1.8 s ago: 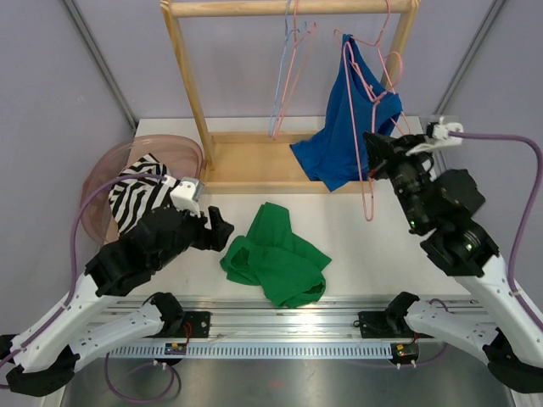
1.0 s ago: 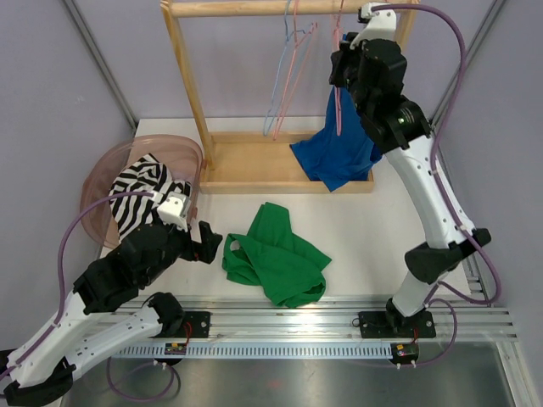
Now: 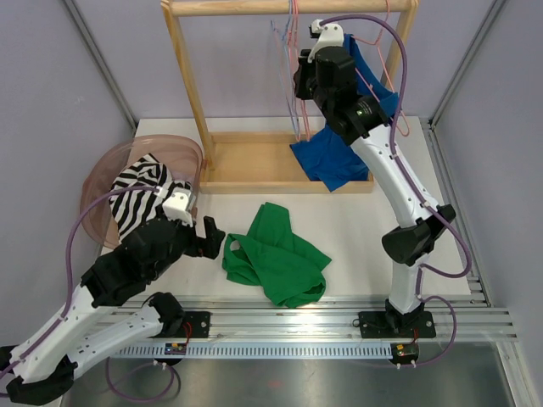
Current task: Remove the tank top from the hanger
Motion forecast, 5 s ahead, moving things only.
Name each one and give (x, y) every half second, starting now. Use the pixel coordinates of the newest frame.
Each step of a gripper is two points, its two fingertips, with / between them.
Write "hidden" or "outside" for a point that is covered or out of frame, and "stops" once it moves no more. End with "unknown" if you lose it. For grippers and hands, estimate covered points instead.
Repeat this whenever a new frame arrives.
green tank top: (276, 259) (276, 259) (276, 259) (279, 259) (252, 226) (156, 182) (146, 176) stops
robot's left gripper: (193, 224)/(224, 232) (228, 222)/(258, 229) (255, 245)/(281, 256) (275, 261)/(276, 261) (238, 217)/(239, 217) (143, 167)/(143, 167) (121, 157)/(138, 145) (135, 160)/(167, 148) (175, 215)/(206, 215) (176, 213)/(207, 214) (181, 212)/(210, 214)
robot's right gripper: (296, 76)/(301, 76) (318, 86)/(355, 82) (338, 169)/(367, 153) (345, 193)/(369, 170) (349, 197)/(372, 173) (349, 189)/(375, 168) (344, 173)/(374, 159) (356, 149)/(394, 147) (361, 116)/(401, 115) (369, 92)/(400, 88) (372, 79)/(378, 78)

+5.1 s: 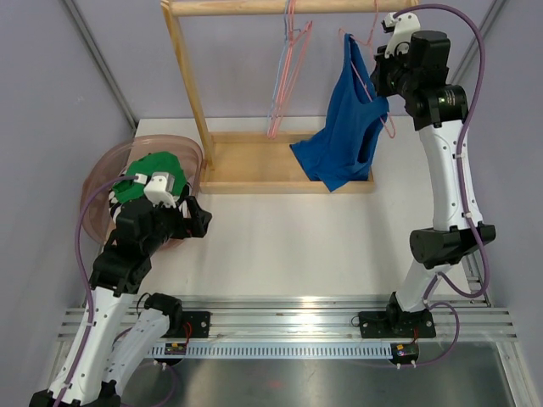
blue tank top: (345, 127) (339, 123) (351, 128) (333, 194) (321, 217) (318, 220) (311, 223) (296, 242) (310, 267) (295, 270) (294, 270)
pink wire hanger: (370, 70) (359, 67) (380, 89) (348, 175) (334, 209) (331, 216) (325, 217) (323, 201) (376, 134) (392, 118) (374, 95)
robot's left gripper: (181, 212)/(211, 214) (182, 213)/(212, 215) (182, 213)/(211, 215) (207, 202)/(231, 212) (241, 193)/(270, 208) (253, 190)/(270, 196) (223, 182)/(223, 182) (220, 190)/(220, 190) (278, 252)/(278, 252) (228, 229)/(255, 238) (202, 232)/(233, 242)
robot's right gripper: (372, 78)/(374, 77) (367, 69)/(367, 69) (391, 97)/(391, 97) (362, 190)/(362, 190) (337, 219)/(337, 219) (339, 222)/(339, 222) (342, 229)/(342, 229) (345, 221)/(345, 221) (378, 168)/(378, 168) (391, 144)/(391, 144) (374, 108)/(374, 108)

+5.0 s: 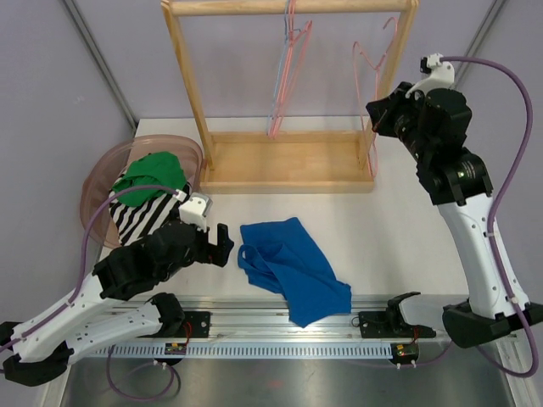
blue tank top: (294, 270) (294, 270) (294, 270) (294, 270) (294, 270) (294, 270) (294, 270) (298, 271) (267, 244) (204, 209) (148, 200)
pink wire hanger: (372, 93) (344, 75) (319, 70) (302, 70) (296, 70) stops
robot's left gripper: (202, 232)/(232, 242) (202, 232)/(232, 243) (202, 232)/(233, 242) (201, 231)/(232, 241) (204, 231)/(235, 239) (252, 238)/(280, 248) (276, 257)/(302, 271) (294, 270)/(294, 270) (265, 238)/(266, 238) (176, 171)/(176, 171) (126, 172)/(135, 168)
robot's right gripper: (372, 105)/(372, 105) (337, 80)/(337, 80) (316, 75)/(316, 75) (297, 80)/(297, 80) (297, 92)/(313, 90) (334, 155)/(369, 148) (337, 207)/(364, 195) (339, 221)/(363, 206) stops

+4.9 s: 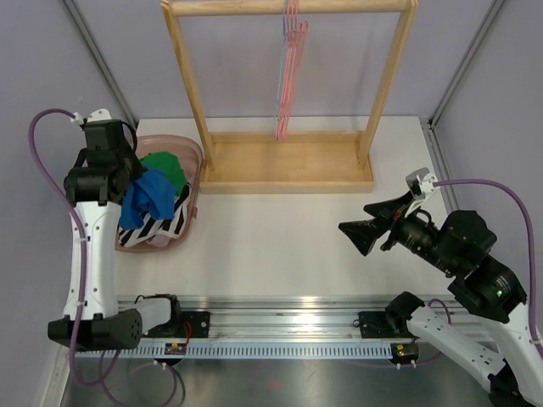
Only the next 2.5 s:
blue tank top: (146, 196) (155, 218) stops
robot's left gripper: (131, 169)/(132, 169) (117, 177)/(149, 161) (121, 201)/(159, 193) (115, 225)/(153, 220) (124, 238)/(161, 235) (124, 238)/(161, 234)
robot's right gripper: (340, 222)/(363, 206) (351, 207)/(380, 199) (378, 200)/(413, 199) (397, 208)/(436, 208) (398, 215)/(437, 215) (394, 213)/(432, 212)

